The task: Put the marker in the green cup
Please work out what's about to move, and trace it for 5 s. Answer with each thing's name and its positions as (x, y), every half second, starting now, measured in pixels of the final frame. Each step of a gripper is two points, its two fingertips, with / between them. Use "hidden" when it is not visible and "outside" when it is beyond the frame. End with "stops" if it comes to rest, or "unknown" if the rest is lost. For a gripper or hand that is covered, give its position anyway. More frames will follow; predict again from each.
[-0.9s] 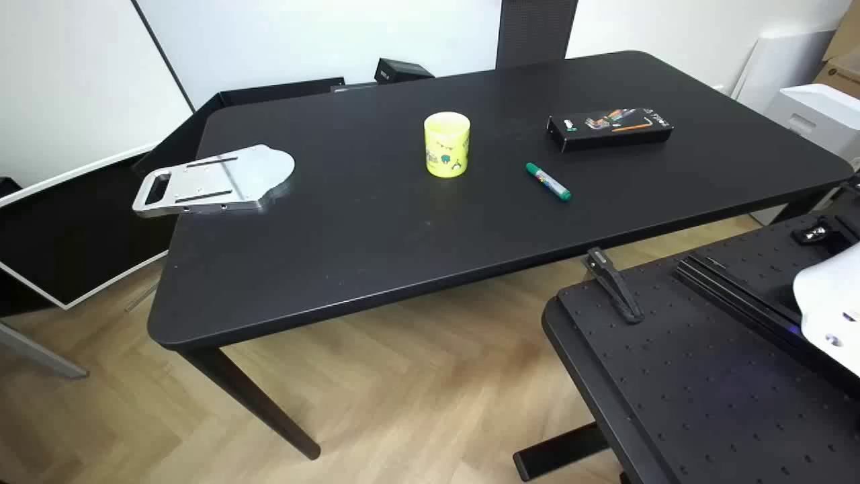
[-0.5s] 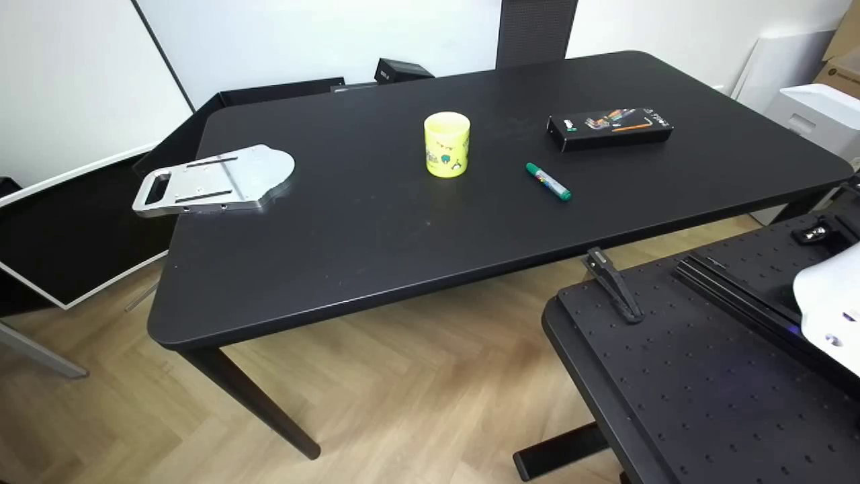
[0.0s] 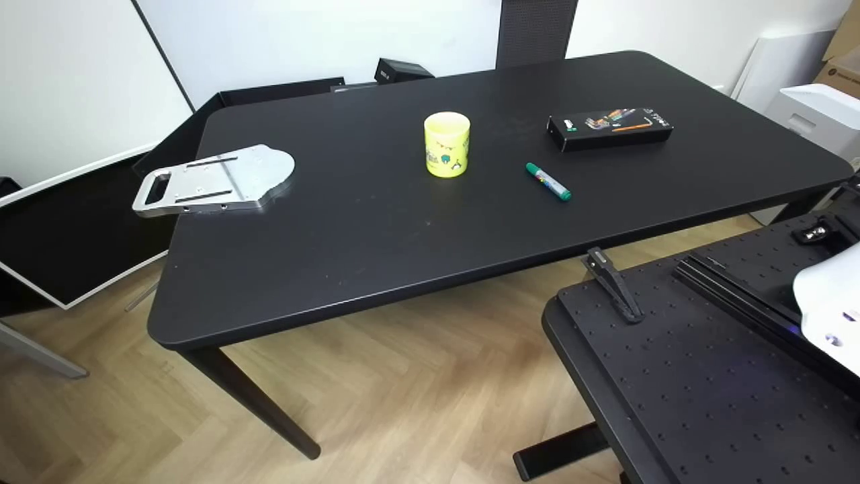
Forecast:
gripper: outside outside outside outside outside (626, 34)/(585, 51) (588, 114)/(553, 130) (587, 154)/(552, 168) (589, 158)/(554, 173) (587, 162)/(552, 176) (581, 180)/(549, 193)

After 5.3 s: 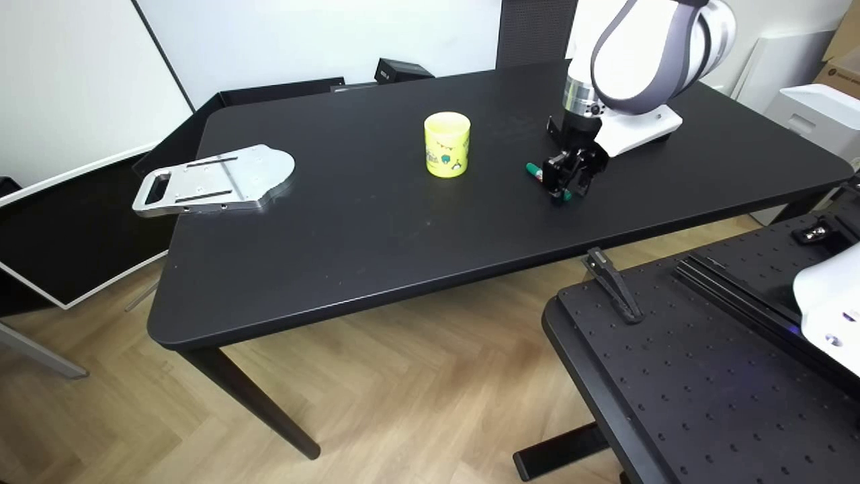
green marker: (548, 182) (551, 178) (551, 171) (529, 146) (508, 120) (486, 102) (466, 115) (446, 128) (444, 134) (445, 138) (447, 142)
gripper: (579, 191)/(556, 202) (573, 193)/(563, 198) (571, 183)/(560, 187) (546, 137)/(533, 136) (521, 122)/(507, 117) (483, 119)/(469, 111) (450, 126)/(437, 117) (447, 139)/(433, 130) (455, 136)/(420, 113) (454, 105)/(408, 74) (479, 82)/(430, 59)

